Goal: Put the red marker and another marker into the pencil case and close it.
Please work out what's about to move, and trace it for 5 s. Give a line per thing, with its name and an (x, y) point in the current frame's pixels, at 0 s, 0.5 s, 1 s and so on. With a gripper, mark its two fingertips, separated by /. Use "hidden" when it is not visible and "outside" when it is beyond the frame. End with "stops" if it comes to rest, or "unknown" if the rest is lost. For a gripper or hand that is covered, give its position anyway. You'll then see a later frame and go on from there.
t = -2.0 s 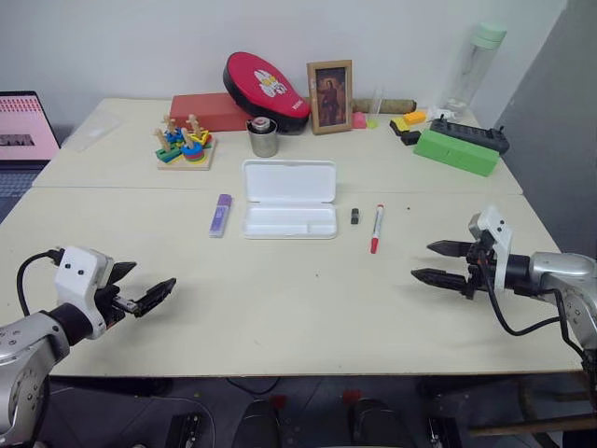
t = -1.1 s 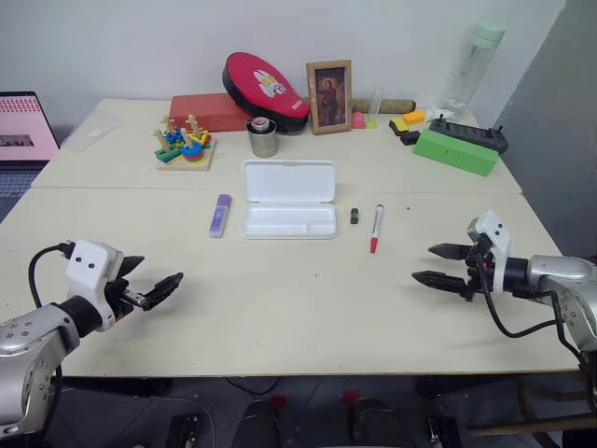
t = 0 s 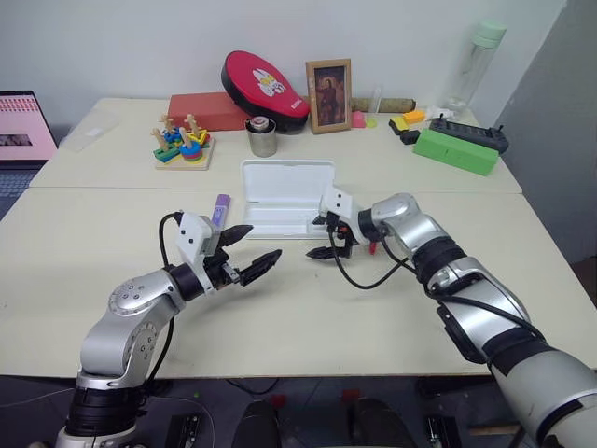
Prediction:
white hinged pencil case: (289, 200) (293, 199) (297, 199) (295, 236) (285, 256) stops
red and white marker: (377, 229) (377, 229) (377, 229) (377, 229) (377, 229) (377, 229) (377, 229) (377, 229) (376, 228) (377, 227) (350, 169)
left gripper: (254, 226)/(282, 250) (252, 227)/(280, 250) (249, 229)/(278, 251) (215, 269)/(245, 292) (210, 264)/(243, 287) (224, 257)/(255, 283) (261, 251)/(288, 282) (291, 231)/(318, 264) (293, 226)/(320, 256) (295, 224)/(322, 254) (267, 232)/(298, 261)
right gripper: (312, 222)/(306, 255) (313, 232)/(309, 253) (312, 234)/(311, 241) (321, 273)/(320, 281) (315, 291)/(314, 299) (318, 277)/(315, 292) (352, 222)/(334, 254) (388, 212)/(364, 232) (387, 225)/(368, 232) (384, 229)/(373, 232) (360, 174)/(351, 181)

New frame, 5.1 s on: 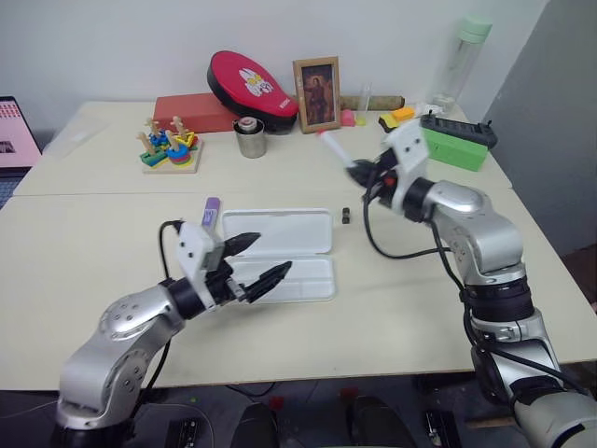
red and white marker: (343, 156) (299, 205) (284, 242) (277, 261) stops
flat purple marker: (220, 216) (220, 216) (220, 216) (220, 216) (220, 216) (220, 216) (220, 215) (217, 200) (219, 167) (268, 279) (266, 285)
left gripper: (260, 234)/(292, 262) (234, 250)/(268, 274) (216, 261)/(253, 283) (196, 257)/(235, 273) (154, 221)/(196, 223) (185, 229)/(221, 231) (203, 226)/(229, 228) (203, 211)/(220, 214) (204, 178)/(220, 187) (252, 272)/(255, 292) (251, 276)/(253, 295)
right gripper: (354, 161)/(346, 169) (308, 203)/(304, 217) (289, 233)/(288, 250) (277, 234)/(274, 263) (279, 181)/(266, 224) (291, 157)/(270, 196) (294, 151)/(271, 191) (299, 148)/(277, 188) (325, 148)/(306, 193) (335, 196)/(320, 239) (341, 208)/(324, 249)

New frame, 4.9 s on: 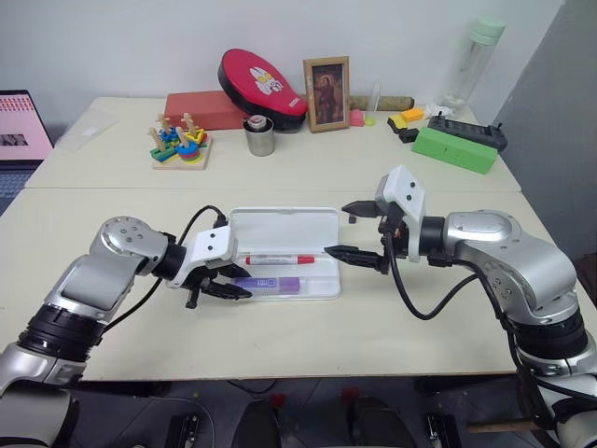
small dark eraser: (354, 216) (354, 216) (354, 216) (354, 216) (354, 216) (350, 214) (353, 150) (316, 270) (319, 282) stops
left gripper: (251, 275)/(253, 295) (254, 277)/(256, 297) (270, 237)/(284, 260) (286, 196)/(312, 223) (285, 180)/(315, 204) (285, 174)/(318, 196) (266, 210)/(291, 243) (244, 263)/(256, 305) (242, 259)/(255, 301) (242, 252)/(257, 291) (217, 212)/(248, 234)
right gripper: (341, 208)/(324, 249) (340, 209)/(323, 250) (365, 199)/(341, 228) (390, 189)/(360, 206) (363, 213)/(340, 217) (355, 213)/(347, 217) (358, 150)/(351, 159) (319, 264)/(314, 274) (319, 272)/(311, 283) (316, 248)/(311, 285) (311, 161)/(293, 183)

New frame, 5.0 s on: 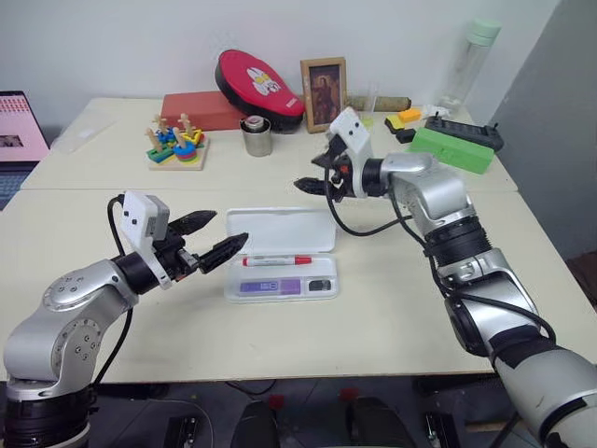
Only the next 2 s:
white hinged pencil case: (282, 254) (282, 254) (279, 276) stops
left gripper: (217, 212)/(248, 234) (208, 195)/(243, 213) (214, 233)/(242, 259) (191, 237)/(221, 260) (162, 229)/(197, 244)
right gripper: (311, 161)/(293, 183) (309, 189)/(300, 199) (299, 254)/(297, 260) (325, 239)/(320, 248) (359, 209)/(349, 223)

